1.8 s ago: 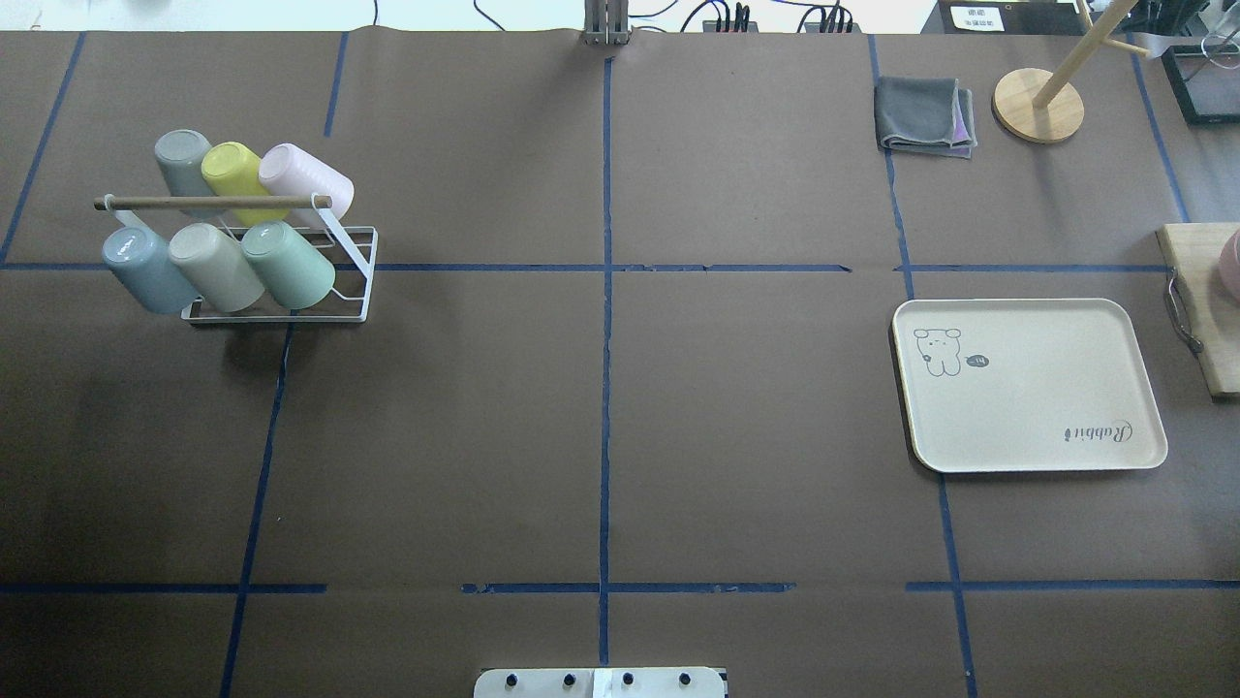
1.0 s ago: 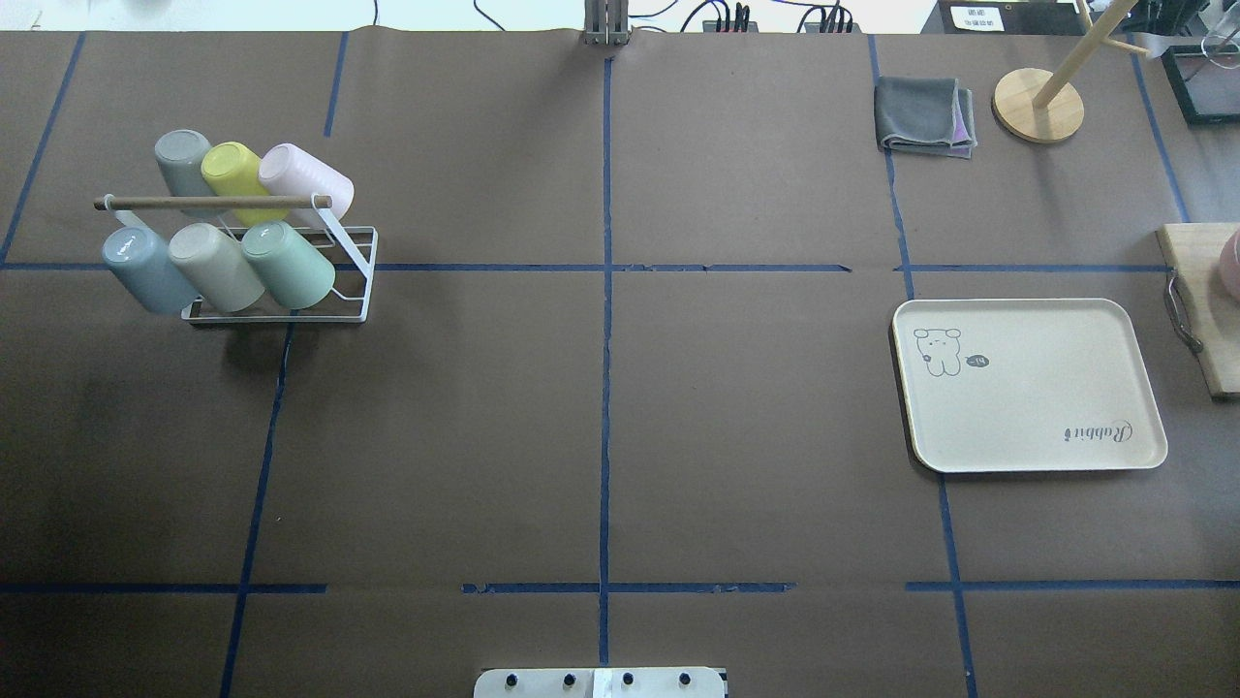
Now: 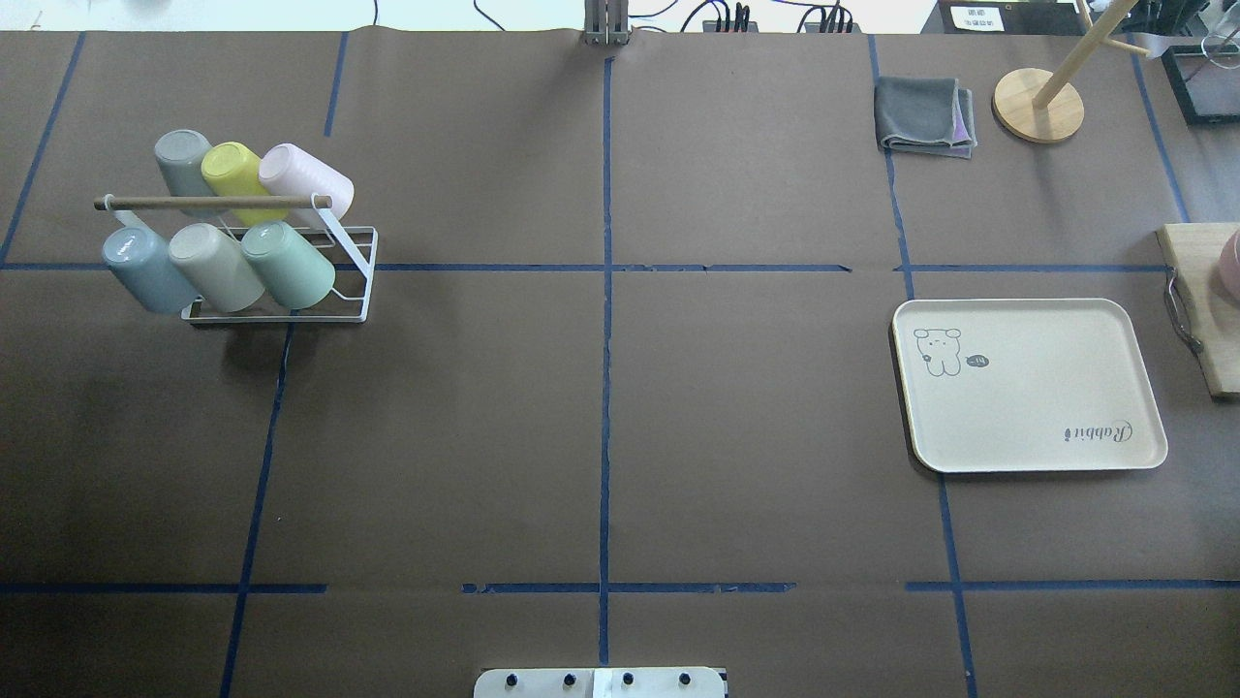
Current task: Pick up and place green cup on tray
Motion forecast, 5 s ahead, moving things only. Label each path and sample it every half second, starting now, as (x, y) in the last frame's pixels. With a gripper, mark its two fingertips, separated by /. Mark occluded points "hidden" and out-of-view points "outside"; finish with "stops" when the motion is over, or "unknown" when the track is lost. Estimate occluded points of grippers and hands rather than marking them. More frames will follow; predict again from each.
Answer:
robot's right gripper: outside outside outside (1186, 319)/outside (1127, 343)/(1196, 349) (1116, 366)/(1184, 371) (1120, 376)/(1187, 381) (1124, 382)/(1179, 387) (1124, 385)/(1168, 389) (1137, 388)/(1142, 388) (1138, 388)/(1142, 388)

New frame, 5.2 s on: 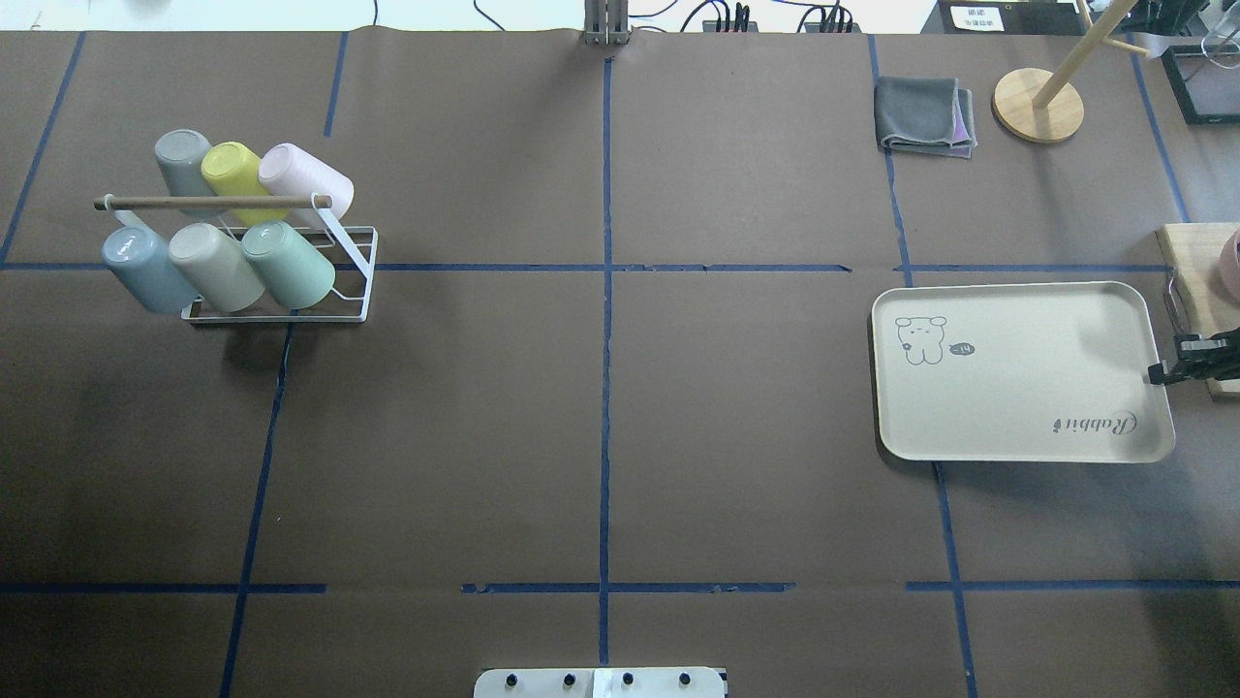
cream rabbit tray: (1021, 372) (1008, 327) (877, 275) (725, 326) (624, 365) (614, 382) (610, 392) stops
robot's left gripper: outside outside outside outside outside outside outside outside outside outside (9, 128)/(70, 229)
robot's right gripper: (1154, 376)/(1157, 376) (1161, 339)/(1164, 339) (1012, 298)/(1015, 299) (827, 344)/(830, 345) (747, 380)/(750, 380) (739, 390)/(743, 391) (724, 384)/(759, 391) (740, 323)/(805, 341) (826, 263)/(902, 283) (932, 251)/(1014, 256) (1006, 252)/(1089, 253)

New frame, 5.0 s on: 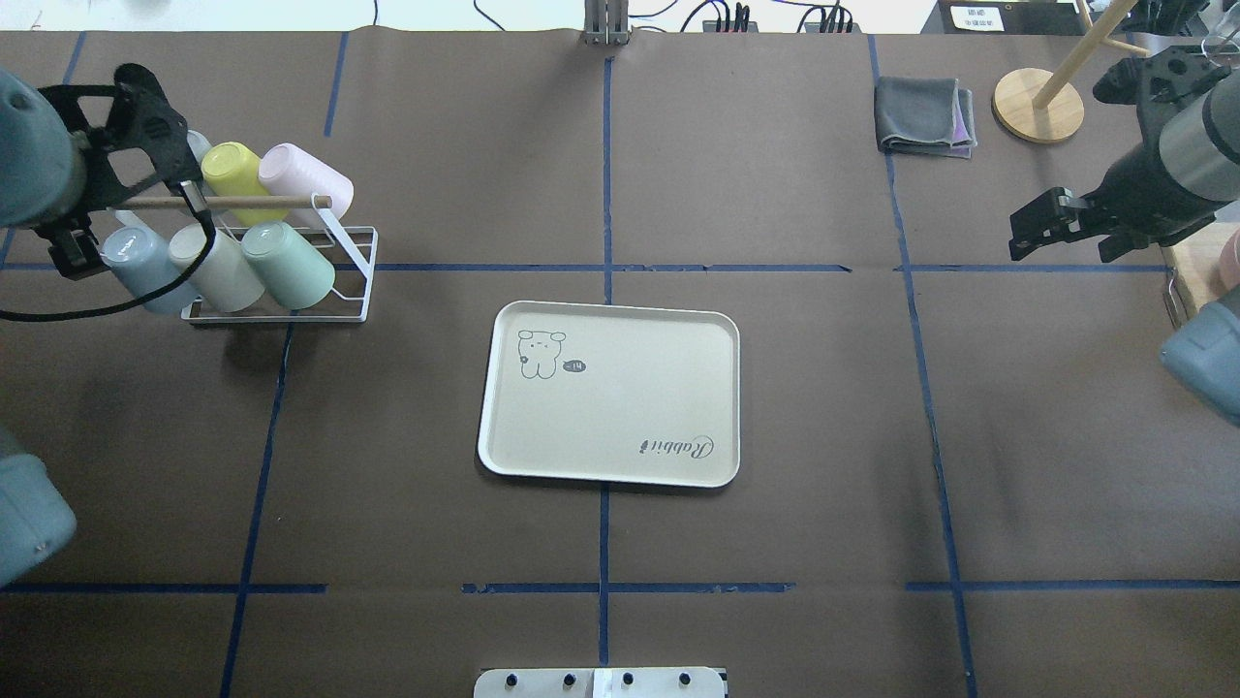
robot's left gripper: (19, 131)/(74, 233) (130, 182)/(128, 278) (235, 211)/(181, 285) (295, 232)/(232, 295) (323, 263)/(254, 312) (327, 269)/(257, 314) (332, 256)/(265, 299) (322, 242)/(257, 285) (312, 233)/(249, 275) (311, 236)/(255, 274) (307, 236)/(261, 268)
robot's right gripper: (1013, 253)/(1096, 254) (1062, 265)/(1144, 263) (1069, 269)/(1151, 266) stops

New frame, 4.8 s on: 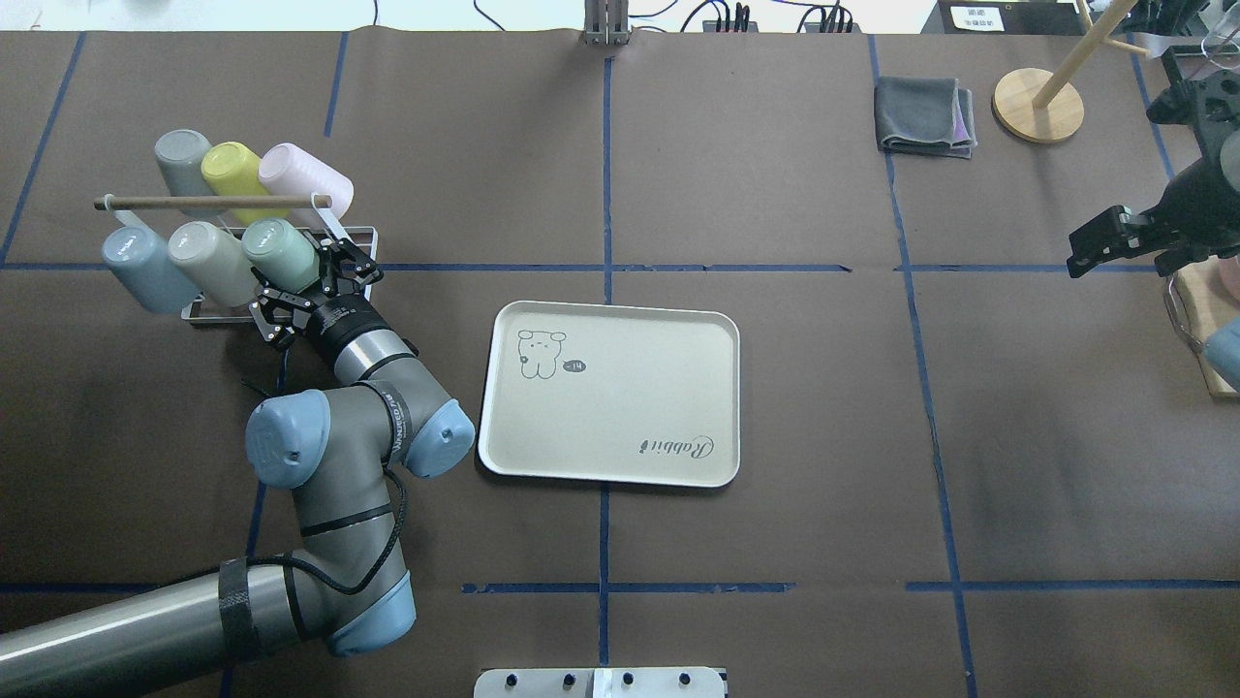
green cup: (287, 260) (285, 256) (281, 246) (270, 234) (257, 217) (237, 183) (213, 143) (232, 188) (352, 260) (478, 290) (574, 294)
robot's left gripper: (306, 237)/(260, 269) (304, 235)/(262, 265) (302, 227)/(258, 257) (293, 217)/(246, 248) (285, 202)/(237, 234) (266, 165)/(217, 200) (251, 116)/(203, 160) (273, 157)/(257, 219) (367, 237)/(377, 299) (483, 260)/(510, 315) (559, 271)/(598, 317)

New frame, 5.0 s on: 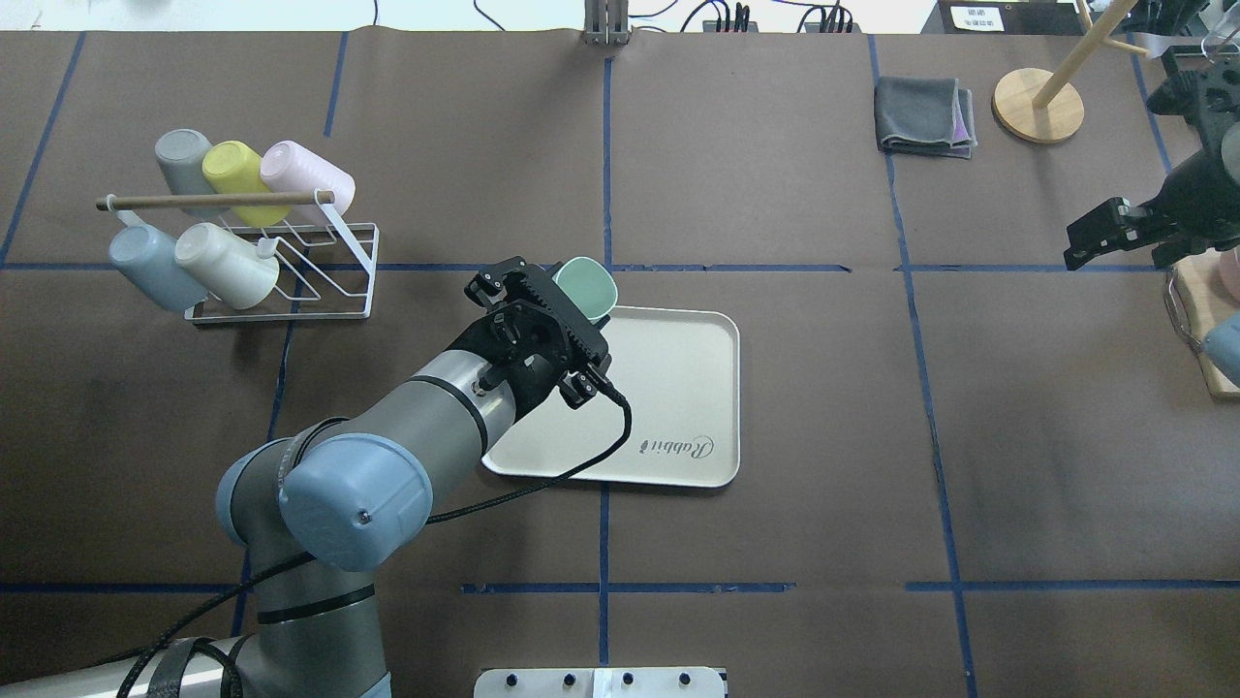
green cup: (579, 295) (586, 307) (589, 323) (597, 335) (610, 337) (614, 342) (614, 343) (614, 343) (613, 346) (606, 354) (606, 356)
robot's left gripper: (561, 271)/(601, 316) (582, 283)/(625, 322) (581, 304)/(623, 337) (587, 319)/(626, 350) (601, 321)/(640, 351) (609, 325)/(647, 355) (605, 326)/(644, 356) (602, 325)/(644, 358) stops

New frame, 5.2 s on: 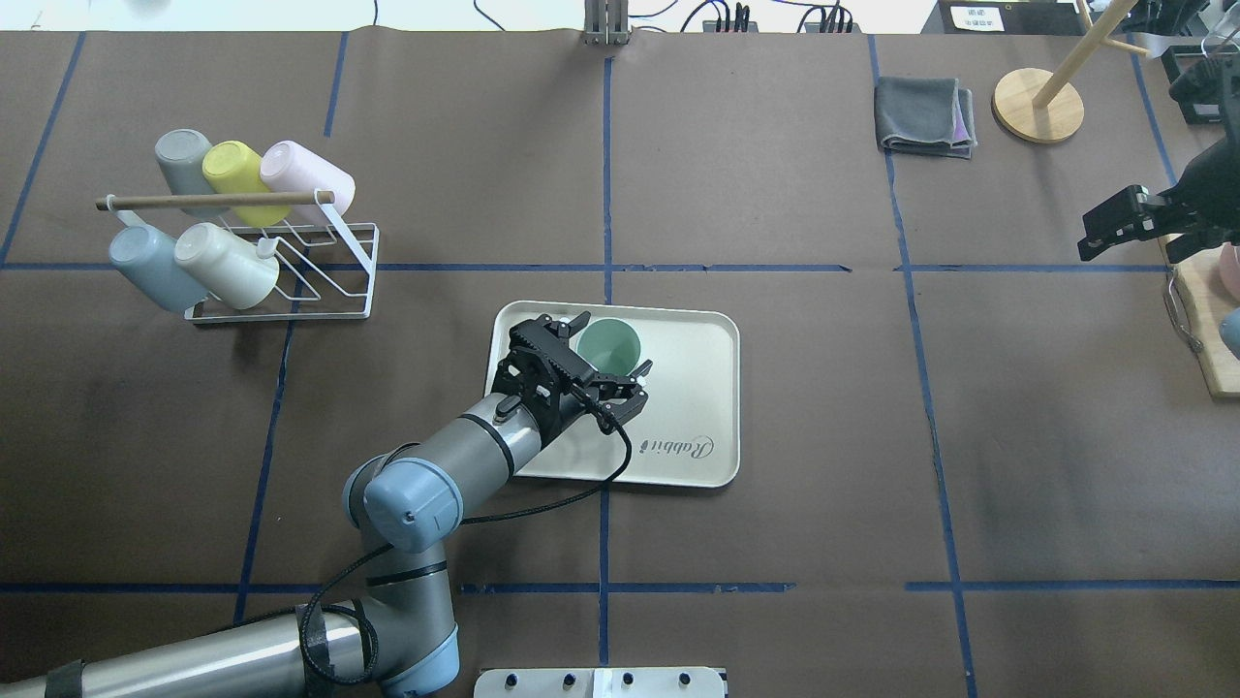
robot's left gripper: (592, 320)/(648, 364) (606, 303)/(666, 350) (609, 237)/(676, 290) (530, 130)/(601, 182) (282, 41)/(352, 77) outside/(27, 57) outside outside outside outside outside
robot's right gripper: (1084, 253)/(1166, 255) (1086, 252)/(1168, 254) (1088, 249)/(1171, 251) (1095, 243)/(1178, 245) (1113, 229)/(1196, 234) (1127, 220)/(1211, 226) (1170, 200)/outside outside outside outside outside

